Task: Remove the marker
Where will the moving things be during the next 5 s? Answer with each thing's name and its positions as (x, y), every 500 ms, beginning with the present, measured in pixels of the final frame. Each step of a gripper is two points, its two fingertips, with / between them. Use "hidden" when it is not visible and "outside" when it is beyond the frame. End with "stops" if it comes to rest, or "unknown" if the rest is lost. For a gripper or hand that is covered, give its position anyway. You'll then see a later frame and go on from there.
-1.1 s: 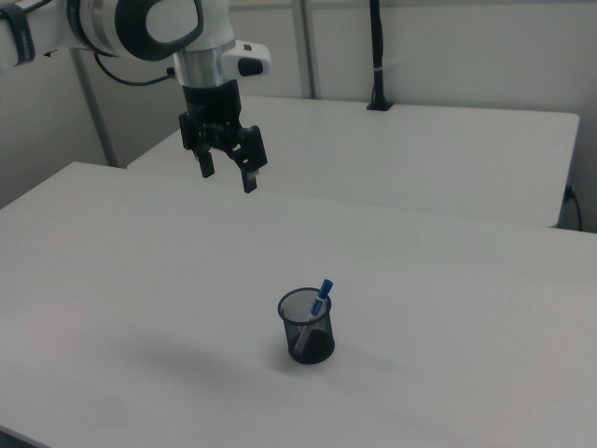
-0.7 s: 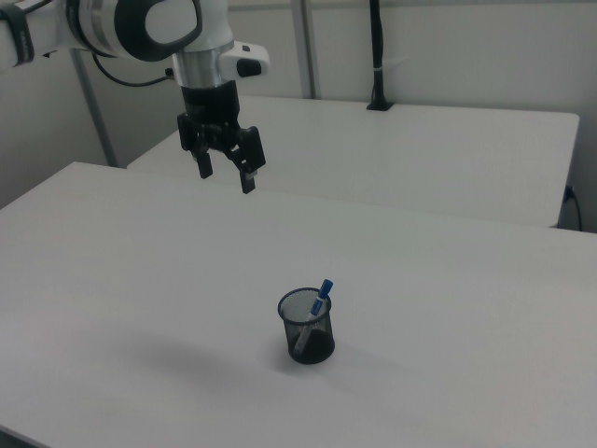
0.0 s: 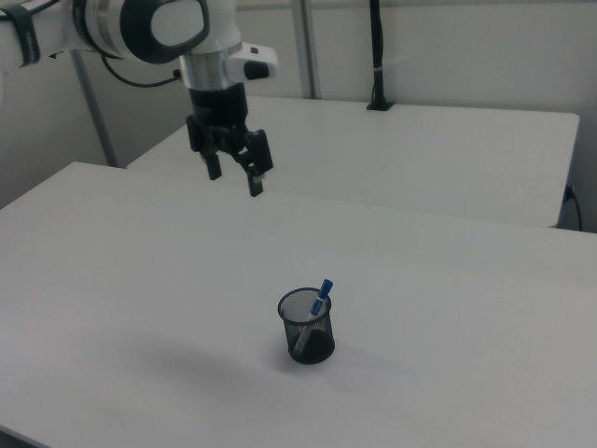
blue and white marker: (312, 317) (312, 317) (312, 317) (312, 317) (312, 317) (313, 300) (313, 268) (309, 242) (262, 259) (216, 277) (189, 295)
gripper: (256, 194)/(219, 179) (319, 232)/(283, 213) (331, 264)/(297, 247) (334, 281)/(306, 267) (339, 293)/(314, 281) (331, 290)/(324, 287) (333, 284)/(325, 281) (329, 198)/(321, 195) (271, 198)/(264, 195) (230, 250)/(224, 247) (206, 274)/(198, 271)

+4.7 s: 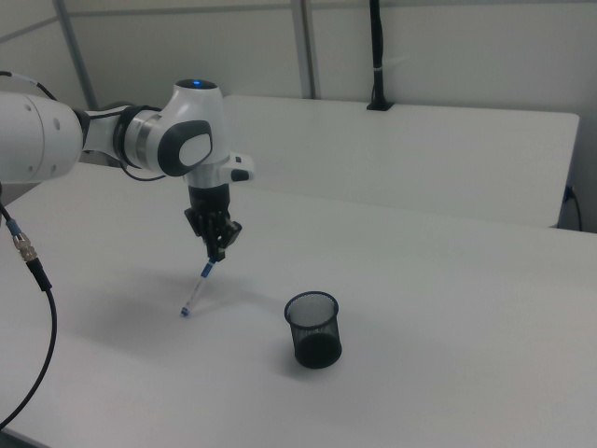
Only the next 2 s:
blue and white marker: (201, 283) (184, 300) stops
gripper: (221, 259)/(215, 256) (208, 287)/(194, 282) (221, 258)/(194, 250) (228, 205)/(194, 196) (239, 199)/(204, 184)

